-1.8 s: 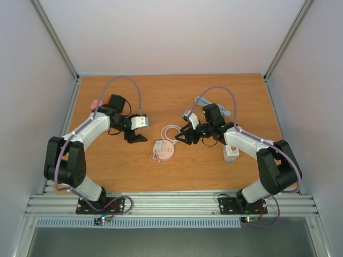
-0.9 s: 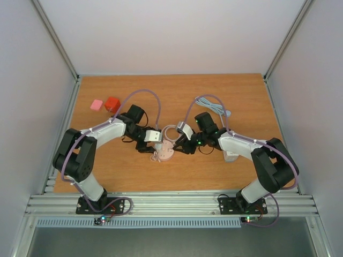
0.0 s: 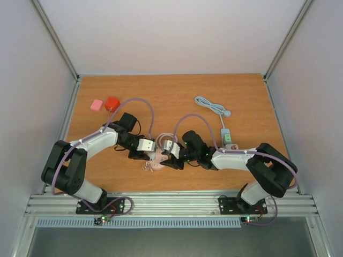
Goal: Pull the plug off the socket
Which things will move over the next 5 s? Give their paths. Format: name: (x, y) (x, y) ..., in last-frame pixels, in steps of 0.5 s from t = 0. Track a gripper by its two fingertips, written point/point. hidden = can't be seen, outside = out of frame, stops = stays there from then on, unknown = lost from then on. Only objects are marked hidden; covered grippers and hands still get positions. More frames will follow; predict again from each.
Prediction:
robot's right gripper: (160, 166)/(160, 155) (158, 167)/(158, 157) (155, 167)/(155, 157) (154, 168)/(153, 158) (153, 167)/(153, 157) (152, 166)/(152, 156) (152, 166)/(151, 155) (152, 166)/(151, 156) stops

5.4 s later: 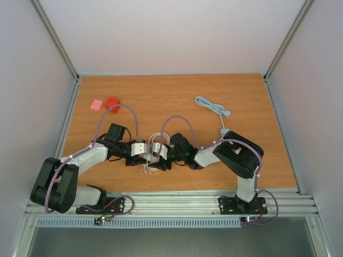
small white charger with cable: (147, 157) (146, 156) (143, 156) (142, 156) (143, 154) (141, 147) (124, 134) (109, 130) (101, 127) (99, 122) hidden
robot's left gripper: (149, 153)/(149, 162) (148, 152)/(148, 161) (146, 151)/(146, 160) (145, 153)/(145, 161) (147, 149)/(147, 158) (144, 145)/(144, 154) (124, 129)/(126, 137) (107, 129)/(111, 135) (97, 120)/(103, 125) (93, 116)/(102, 123) (93, 111)/(105, 120)

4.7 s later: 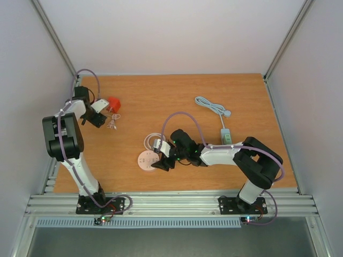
round pink socket: (148, 161) (148, 161) (148, 161) (149, 156) (151, 142) (160, 123) (177, 108) (201, 99) stops
robot's left gripper: (92, 115)/(103, 123) (96, 108)/(109, 120) (110, 118)/(120, 132) (115, 123)/(124, 137) (115, 123)/(125, 137) (115, 124)/(125, 137) (116, 124)/(125, 137) (117, 124)/(126, 137) (117, 123)/(127, 137) (119, 121)/(129, 135) (120, 120)/(130, 134)
robot's right gripper: (152, 168)/(152, 153) (153, 168)/(153, 152) (151, 152)/(153, 137) (154, 142)/(158, 128) (160, 125)/(165, 113) (177, 107)/(183, 96) (198, 99)/(206, 89) (224, 96)/(234, 88) (231, 93)/(242, 83) (246, 123)/(255, 112) (238, 147)/(244, 136)

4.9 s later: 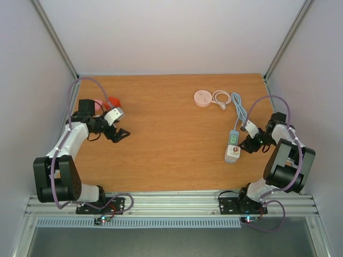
light blue power strip: (232, 146) (225, 147) (209, 150) (198, 154) (193, 155) (193, 155) (193, 155) (193, 155) (184, 156) (171, 156) (163, 155)
white cube plug with picture: (233, 154) (224, 154) (206, 158) (195, 162) (190, 163) (190, 163) (190, 163) (190, 163) (176, 161) (160, 158) (151, 154)
small green plug: (234, 139) (227, 141) (209, 145) (198, 147) (194, 148) (193, 148) (193, 148) (193, 149) (186, 150) (173, 150) (165, 149)
robot's left gripper: (120, 121)/(130, 134) (120, 118)/(130, 131) (119, 118)/(130, 131) (120, 119)/(130, 132) (120, 118)/(130, 132) (120, 119)/(130, 133) (121, 120)/(130, 134) (121, 120)/(130, 134) (120, 120)/(130, 133) (118, 116)/(129, 128) (117, 110)/(128, 122)
robot's right gripper: (239, 146)/(244, 135) (230, 152)/(234, 141) (211, 157)/(212, 145) (197, 161)/(197, 149) (206, 152)/(205, 136) (205, 146)/(198, 128) (201, 153)/(191, 136) (199, 155)/(189, 140) (194, 156)/(189, 143) (182, 158)/(180, 146) (174, 160)/(175, 148)

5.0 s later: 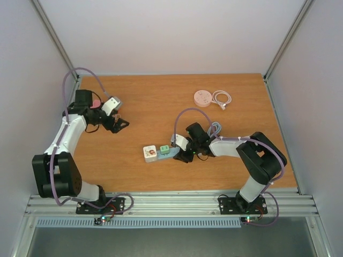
robot's left gripper: (118, 112)/(129, 124) (137, 135)/(140, 152) (144, 139)/(146, 156) (146, 142)/(147, 155) (147, 143)/(148, 155) (151, 142)/(150, 154) (154, 143)/(154, 155) (154, 142)/(154, 158) (154, 144)/(155, 156) (153, 144)/(154, 156) (151, 145)/(152, 157)
robot's right gripper: (174, 160)/(175, 148) (169, 161)/(173, 147) (171, 166)/(174, 149) (167, 161)/(169, 143) (165, 157)/(165, 141) (164, 158)/(162, 144) (163, 156)/(162, 147) (164, 154)/(163, 148) (163, 154)/(162, 148) stops

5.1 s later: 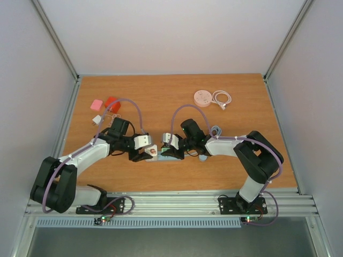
white cube plug with picture: (151, 153) (151, 153) (150, 152) (149, 153) (149, 153) (149, 152) (150, 147) (144, 137) (132, 121) (126, 103) (124, 97)
robot's left gripper: (151, 145)/(152, 157) (150, 145)/(152, 156) (150, 145)/(151, 156) (149, 145)/(150, 157) (148, 145)/(150, 157) (149, 145)/(150, 157) (152, 135)/(153, 146) (145, 131)/(147, 143) (125, 114)/(131, 122) (122, 99)/(129, 102) (116, 90)/(126, 94)
robot's right gripper: (161, 156)/(160, 150) (161, 156)/(160, 150) (160, 156)/(159, 150) (159, 157)/(158, 151) (159, 157)/(158, 151) (159, 157)/(157, 151) (158, 157)/(157, 151) (158, 157)/(157, 151) (160, 160)/(159, 151) (160, 162)/(159, 147) (161, 158)/(160, 142)

